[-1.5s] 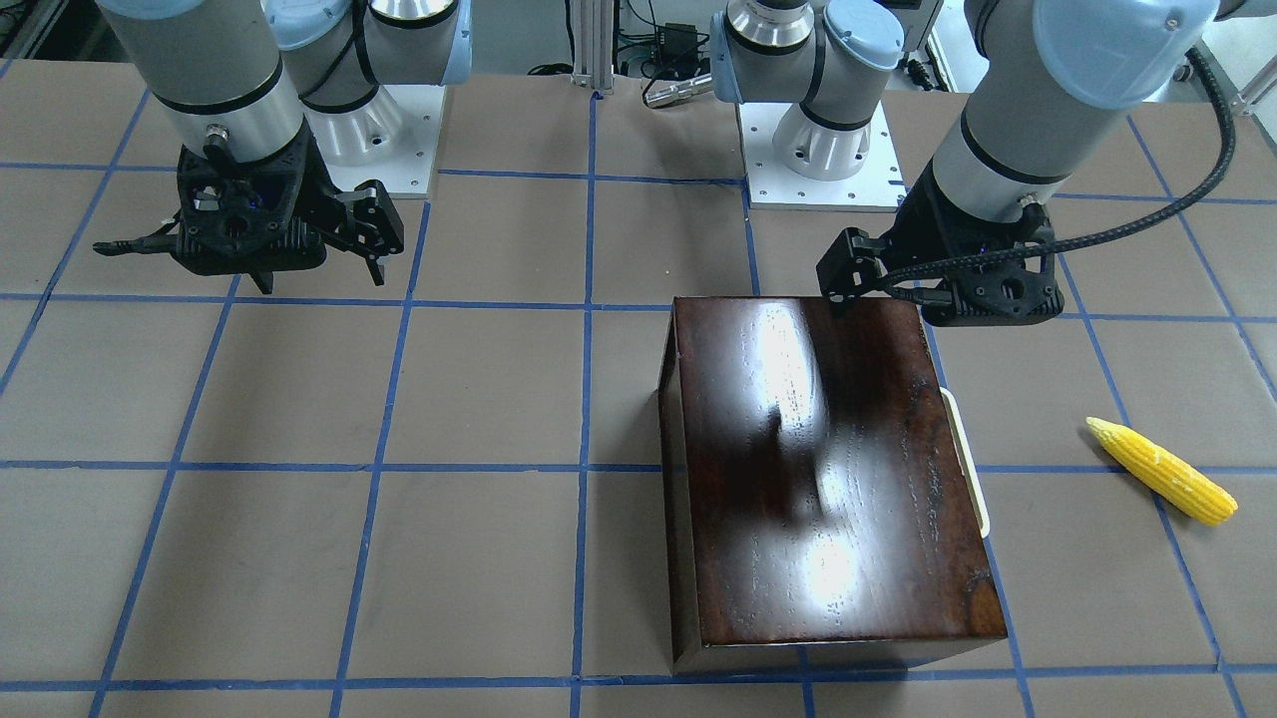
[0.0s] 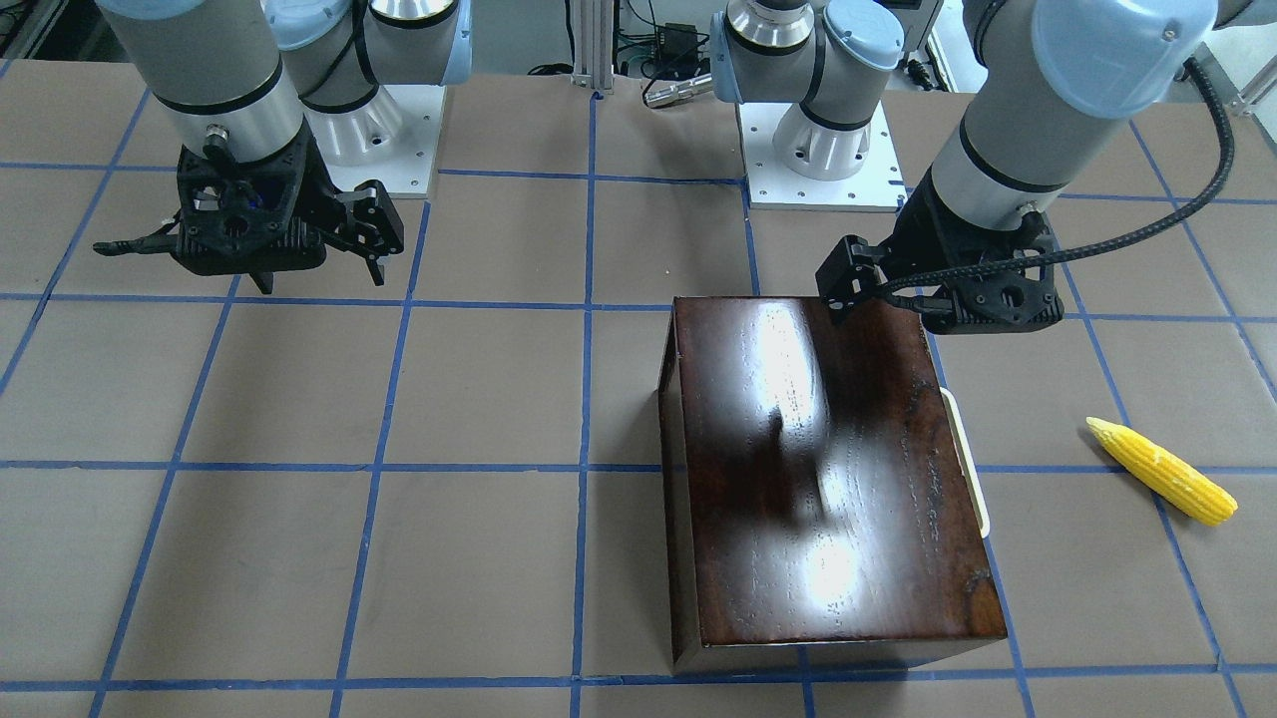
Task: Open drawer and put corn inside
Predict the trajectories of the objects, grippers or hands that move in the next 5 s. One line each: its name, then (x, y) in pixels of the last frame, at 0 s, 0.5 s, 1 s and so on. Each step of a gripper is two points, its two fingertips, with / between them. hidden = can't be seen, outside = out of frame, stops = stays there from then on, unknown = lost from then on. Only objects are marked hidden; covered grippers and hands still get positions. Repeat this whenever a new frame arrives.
robot's left gripper: (926, 314)/(835, 317) (926, 316)/(835, 319) (927, 313)/(836, 316) (930, 314)/(839, 317) (975, 319)/(885, 323) (1060, 343)/(974, 352) (1110, 391)/(1025, 391) (1111, 429)/(1034, 415) (1077, 451)/(1007, 436) (1048, 474)/(983, 458) (1034, 493)/(972, 476)

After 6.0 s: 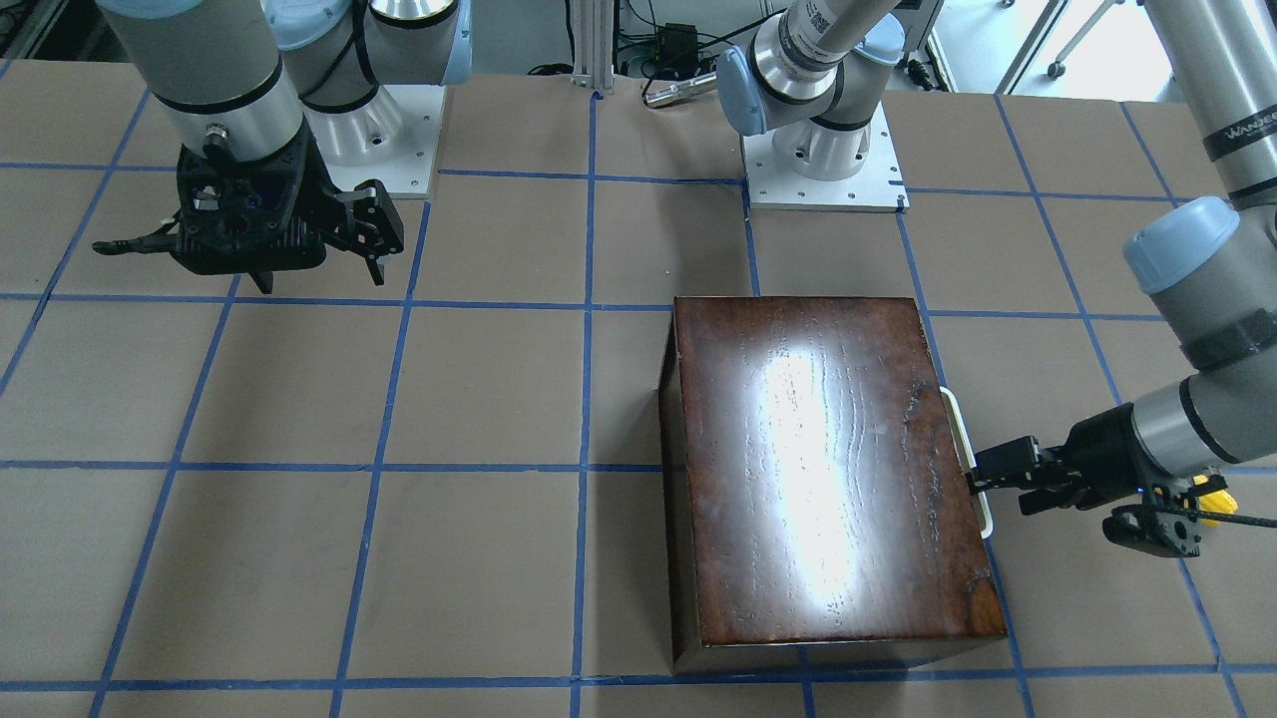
wooden drawer with white handle: (842, 473) (844, 473) (847, 473) (850, 473) (853, 473) (864, 473) (876, 473) (887, 473) (894, 473) (903, 473) (919, 474)
robot's left gripper: (1015, 506)/(958, 489) (1011, 505)/(954, 489) (1009, 506)/(952, 489) (1017, 511)/(959, 493) (1023, 514)/(964, 493) (1039, 519)/(978, 496) (1051, 523)/(988, 500) (1063, 522)/(1000, 499) (1077, 521)/(1013, 496) (1092, 521)/(1028, 495) (1112, 525)/(1047, 498)

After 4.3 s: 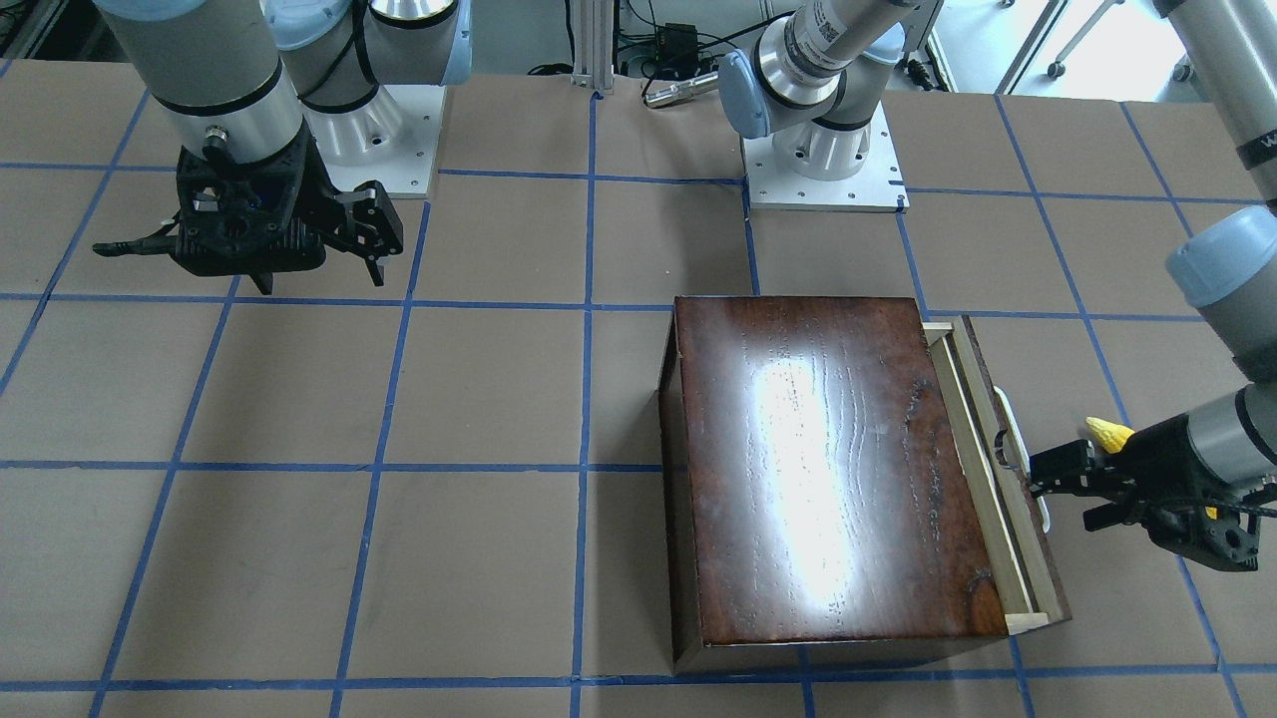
wooden drawer with white handle: (898, 473) (913, 473) (929, 474) (945, 475) (954, 475) (963, 475) stops
robot's left gripper: (1086, 522)/(1021, 495) (1106, 523)/(1041, 496) (1118, 527)/(1051, 499) (1134, 536)/(1066, 504) (1147, 533)/(1078, 501) (1159, 524)/(1089, 493) (1177, 494)/(1104, 471) (1229, 469)/(1162, 465) (1234, 466)/(1181, 486) (1227, 469)/(1176, 496) (1224, 459)/(1174, 489)

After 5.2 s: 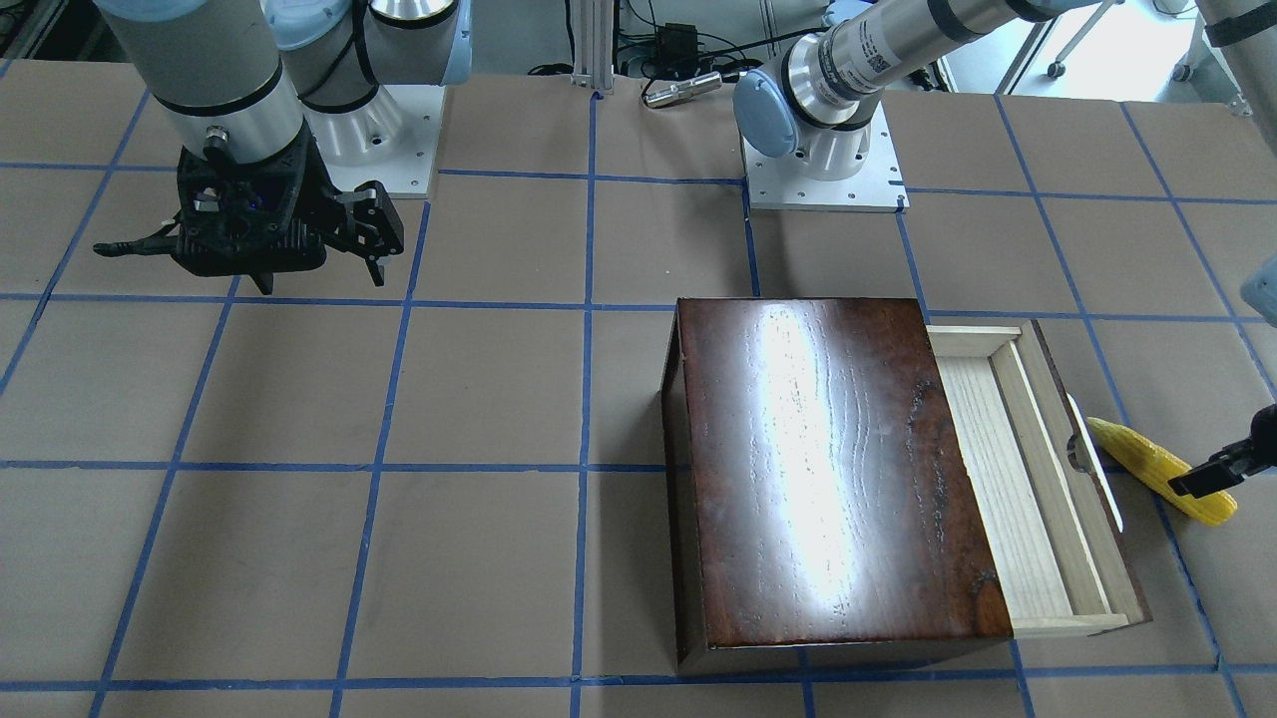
yellow corn cob: (1161, 471) (1161, 471) (1165, 471) (1178, 473) (1192, 474) (1216, 462) (1229, 455) (1171, 468) (1118, 474) (1071, 472) (1024, 471)
robot's left gripper: (1224, 454)/(1174, 486) (1207, 458)/(1161, 492) (1197, 461)/(1152, 495) (1177, 473)/(1154, 490) (1202, 481)/(1189, 490) (1255, 491)/(1239, 500) (1265, 472)/(1245, 479) (1199, 480)/(1176, 485) (1093, 492)/(1069, 493) (1047, 489)/(1023, 489) (1030, 486)/(1007, 485)

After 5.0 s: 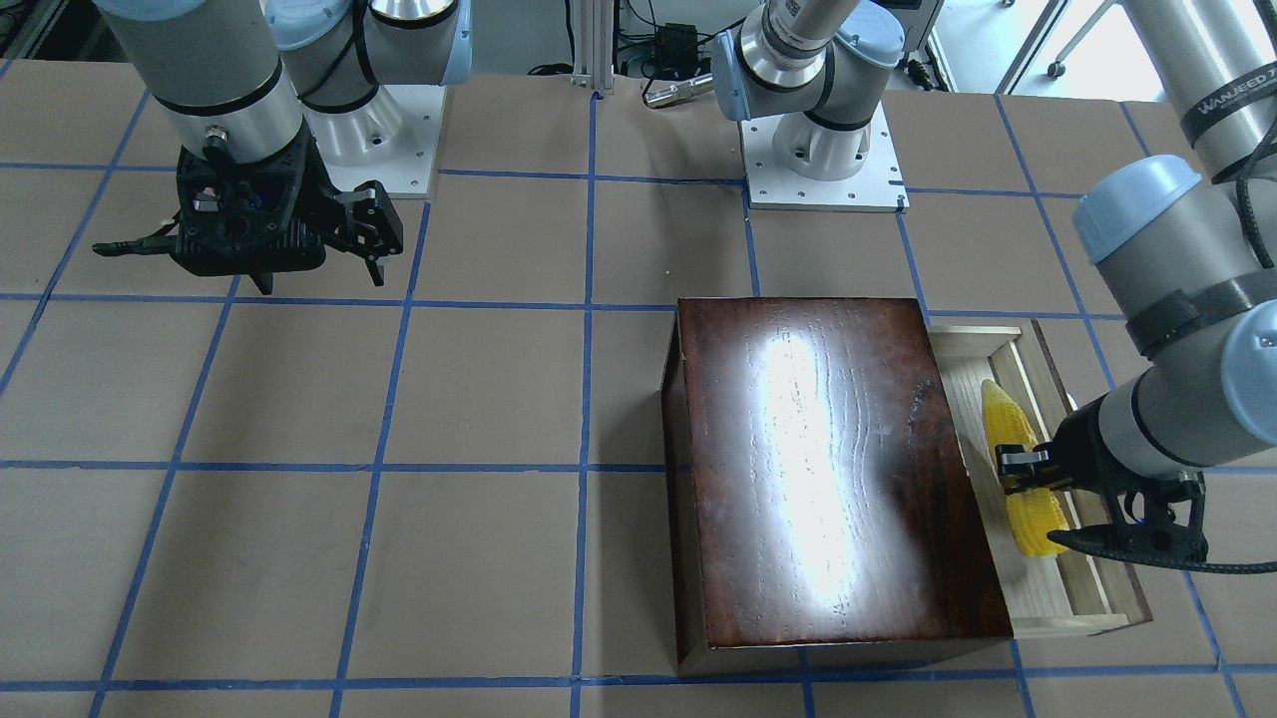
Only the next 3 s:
robot's left gripper: (1030, 486)/(1007, 485) (1047, 492)/(987, 489) (1077, 481)/(988, 478) (1119, 448)/(1022, 451) (1037, 423)/(941, 418) (922, 395)/(827, 385) (884, 368)/(791, 355)

